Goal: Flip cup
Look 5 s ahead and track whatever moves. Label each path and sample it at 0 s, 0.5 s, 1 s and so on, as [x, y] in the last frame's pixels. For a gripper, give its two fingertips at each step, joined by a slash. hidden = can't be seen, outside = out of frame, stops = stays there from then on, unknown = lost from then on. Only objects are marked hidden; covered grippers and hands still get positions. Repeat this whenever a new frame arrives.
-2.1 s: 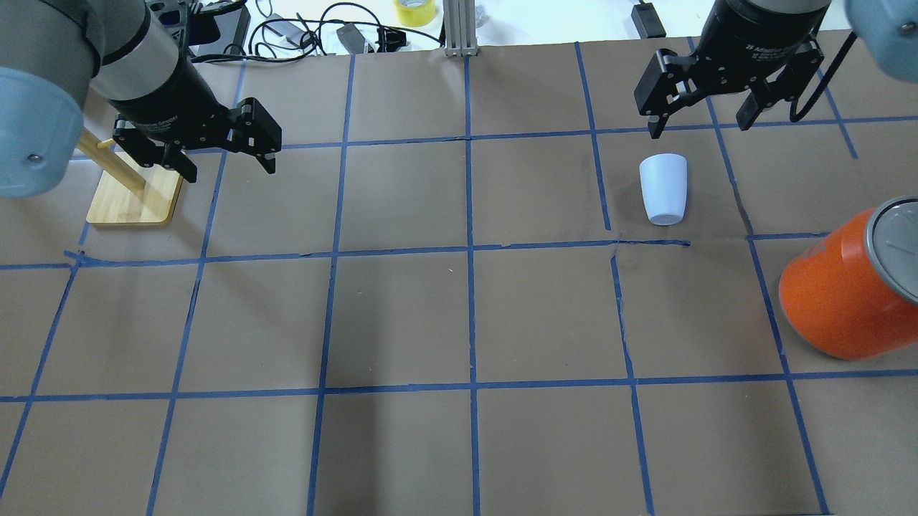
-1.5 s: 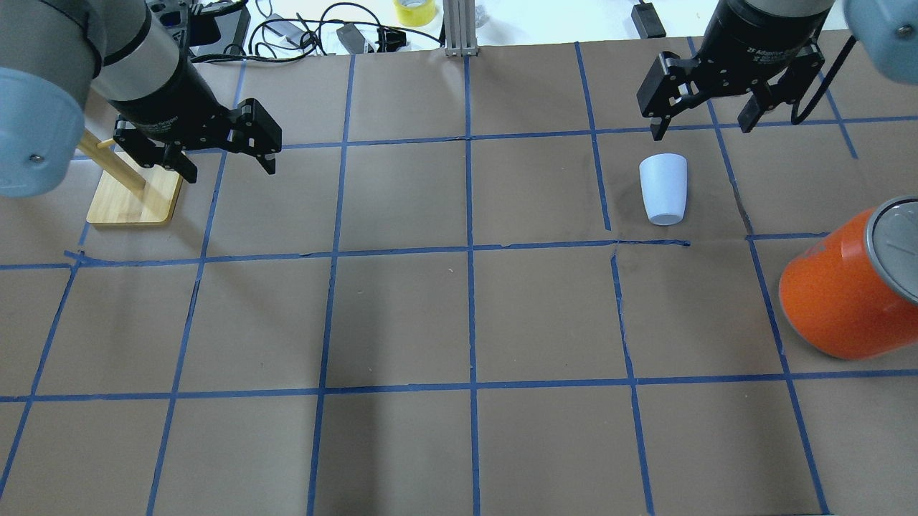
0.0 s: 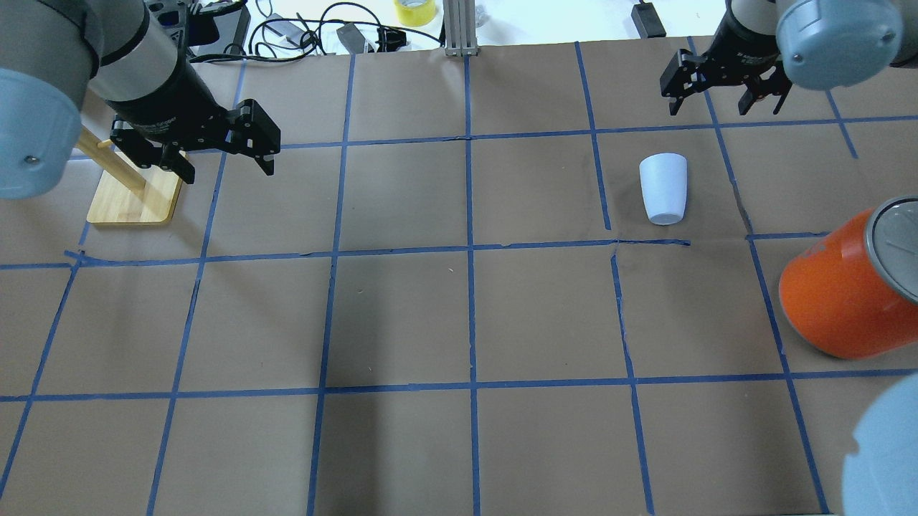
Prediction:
white plastic cup: [664, 188] [664, 188] [664, 188] [664, 188] [664, 188] [664, 188] [663, 187] [652, 183] [586, 184] [520, 202] [477, 218]
robot's right gripper: [673, 112]/[735, 112] [652, 143]/[705, 143] [643, 156]/[694, 157] [641, 165]/[690, 167] [638, 178]/[687, 179] [639, 183]/[685, 184] [641, 187]/[670, 188] [640, 181]/[654, 181] [560, 183]/[573, 179] [484, 211]/[492, 200] [457, 222]/[458, 208]

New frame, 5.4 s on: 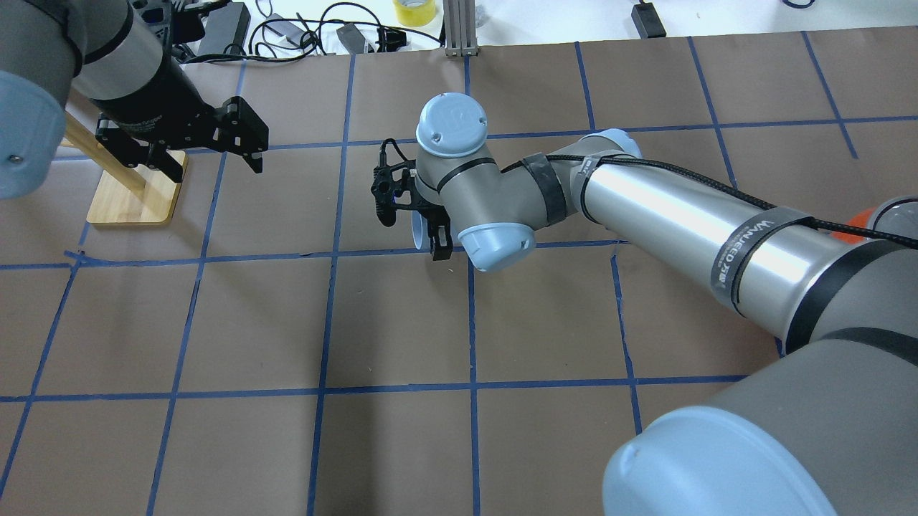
robot's left gripper: [185, 177]/[258, 168] [185, 177]/[258, 168] [185, 177]/[258, 168] [189, 178]/[261, 169] [183, 179]/[255, 169] [185, 181]/[255, 169] [193, 184]/[261, 173] [237, 184]/[298, 170] [321, 194]/[368, 174] [368, 214]/[411, 194] [391, 227]/[432, 207]
robot's right gripper: [434, 238]/[433, 225] [430, 244]/[429, 231] [431, 250]/[429, 232] [431, 258]/[429, 223] [431, 261]/[429, 216] [433, 256]/[432, 209] [443, 230]/[445, 180] [495, 174]/[514, 124] [557, 125]/[602, 87] [604, 123]/[663, 94] [616, 118]/[685, 99]

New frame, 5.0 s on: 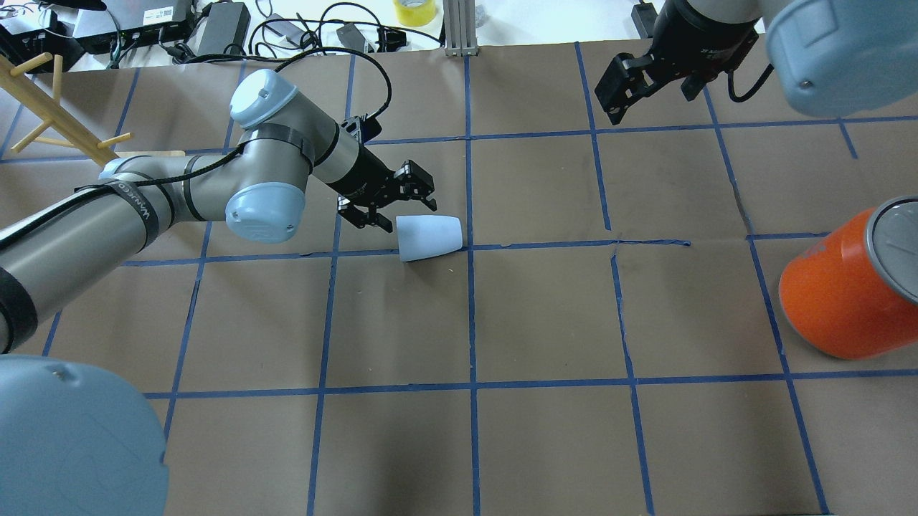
white plastic cup: [429, 236] [426, 231] [398, 210] [352, 185] [268, 159] [256, 158] [263, 164] stops
robot's left gripper: [391, 226]/[432, 206] [408, 221]/[425, 213] [403, 192]/[409, 189] [364, 161]/[367, 160] [282, 135]/[284, 135] [270, 142]/[273, 143] [276, 148]/[278, 148] [277, 152]/[281, 153] [257, 146]/[292, 147] [210, 130]/[271, 132] [187, 145]/[258, 141]
robot's right gripper: [615, 117]/[684, 99] [635, 118]/[711, 106] [643, 105]/[723, 97] [645, 103]/[726, 96] [648, 115]/[730, 112] stops

